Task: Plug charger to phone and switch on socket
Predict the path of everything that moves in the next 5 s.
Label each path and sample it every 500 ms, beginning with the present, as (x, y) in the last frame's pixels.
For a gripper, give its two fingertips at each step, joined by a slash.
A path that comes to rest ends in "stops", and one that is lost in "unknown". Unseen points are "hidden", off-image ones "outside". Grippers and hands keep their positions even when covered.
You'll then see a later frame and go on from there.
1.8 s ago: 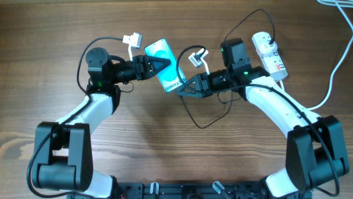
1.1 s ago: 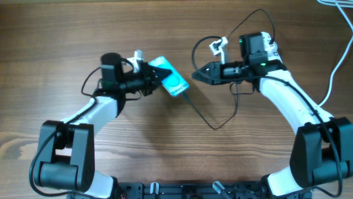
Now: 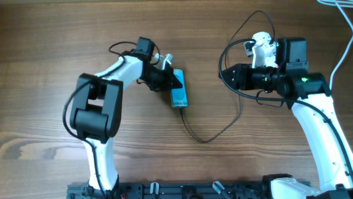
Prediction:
turquoise Galaxy smartphone: (178, 88) (180, 88) (181, 88) (183, 87) (186, 87) (188, 86) stops
robot's left gripper: (181, 87)/(182, 87) (178, 83)/(178, 83) (182, 86)/(183, 86) (183, 87)/(186, 86) (183, 86)/(188, 84) (179, 84)/(185, 81) (165, 80)/(177, 76) (131, 67)/(153, 64) (93, 94)/(126, 92) (80, 137)/(114, 137) (68, 127)/(102, 118)
robot's right gripper: (220, 74)/(228, 74) (222, 75)/(231, 75) (220, 75)/(232, 75) (220, 75)/(233, 75) (220, 75)/(233, 75) (220, 75)/(234, 75) (218, 74)/(236, 74) (217, 74)/(237, 75) (217, 74)/(237, 75) (223, 66)/(241, 69) (259, 60)/(259, 60)

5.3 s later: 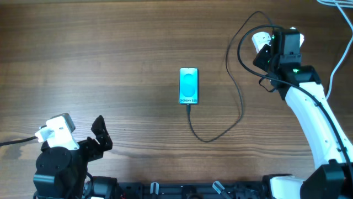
robot's right gripper: (269, 55)/(270, 55) (280, 55)/(280, 55) (278, 51)/(278, 51) (278, 50)/(278, 51) (276, 54)/(277, 54) (280, 46)/(281, 46) (278, 53)/(279, 53) (278, 53)/(278, 53) (277, 52)/(277, 52) (276, 53)/(276, 53) (272, 56)/(272, 56)

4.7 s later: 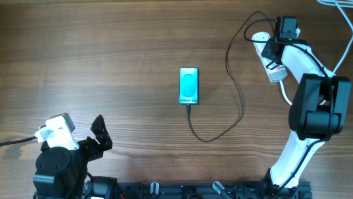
robot's left gripper: (67, 127)/(101, 117) (67, 127)/(101, 117) (63, 104)/(96, 93) (85, 96)/(113, 87) (93, 115)/(119, 107) (94, 113)/(119, 104) (89, 122)/(112, 108) (80, 119)/(101, 103) (69, 118)/(89, 102) (69, 118)/(89, 102) (85, 109)/(114, 105)
robot's right gripper: (275, 54)/(275, 54) (268, 53)/(268, 53) (297, 31)/(297, 31) (313, 23)/(313, 23) (304, 22)/(304, 22) (303, 22)/(303, 22) (309, 8)/(309, 8) (308, 0)/(309, 0) (300, 1)/(301, 1) (300, 1)/(300, 1) outside

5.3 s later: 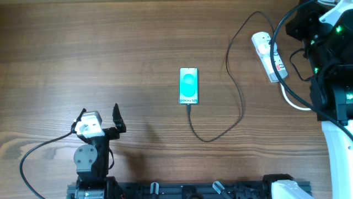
robot's right gripper: outside outside (351, 8)/outside outside outside outside outside (346, 111)/outside (289, 92)/(324, 93) (269, 96)/(300, 98) (263, 100)/(294, 102)

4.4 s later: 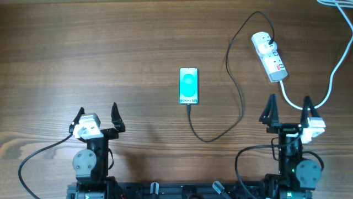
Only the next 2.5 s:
robot's right gripper: (273, 95)/(305, 96) (263, 100)/(294, 102) stops

